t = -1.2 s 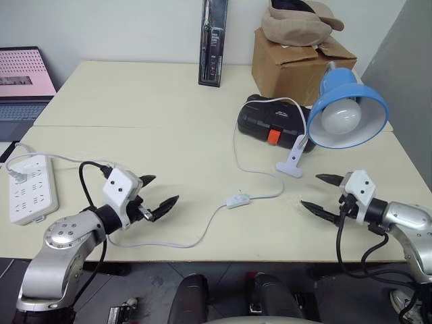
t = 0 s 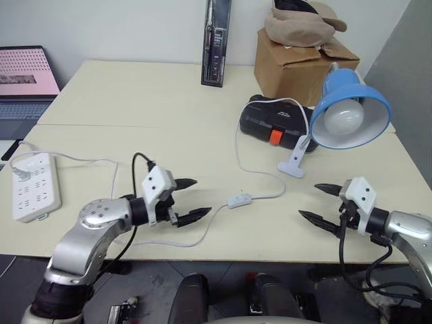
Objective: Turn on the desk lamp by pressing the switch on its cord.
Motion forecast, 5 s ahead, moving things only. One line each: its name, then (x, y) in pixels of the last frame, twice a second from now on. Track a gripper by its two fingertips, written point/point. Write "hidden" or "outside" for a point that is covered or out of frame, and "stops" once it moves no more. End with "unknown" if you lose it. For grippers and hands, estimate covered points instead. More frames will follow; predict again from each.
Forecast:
white inline cord switch: (239, 200) (239, 200) (239, 199) (239, 190) (240, 182) (243, 171) (246, 166) stops
left gripper: (197, 182)/(212, 208) (216, 186)/(228, 211) (228, 189)/(238, 212) (230, 184)/(238, 201) (231, 179)/(238, 190) (235, 168)/(242, 178) (238, 164)/(245, 174) stops
right gripper: (314, 186)/(298, 211) (314, 191)/(297, 214) (312, 193)/(293, 215) (305, 191)/(286, 211) (298, 190)/(278, 207) (270, 185)/(255, 185) (249, 174)/(238, 161) (250, 173)/(240, 157) (252, 172)/(242, 154) (249, 168)/(243, 157) (248, 167)/(243, 158)

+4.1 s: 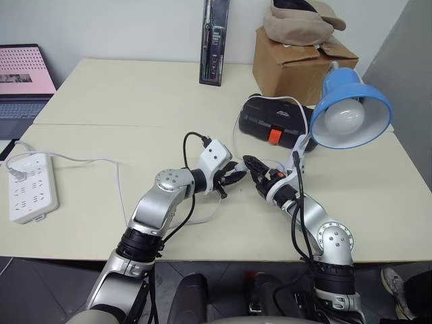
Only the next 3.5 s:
white inline cord switch: (247, 165) (247, 164) (247, 163) (247, 163) (247, 163) (247, 162) (242, 164) (238, 169)
left gripper: (239, 163)/(246, 172) (239, 162)/(246, 172) (239, 162)/(246, 171) (239, 161)/(246, 171) (239, 161)/(246, 171) (239, 160)/(246, 170) (234, 163)/(240, 172) (226, 166)/(234, 183)
right gripper: (250, 169)/(243, 157) (249, 168)/(243, 158) (248, 167)/(243, 159) (247, 166)/(242, 159) (247, 166)/(242, 160) (247, 166)/(242, 161) (274, 172)/(259, 173) (295, 175)/(272, 188)

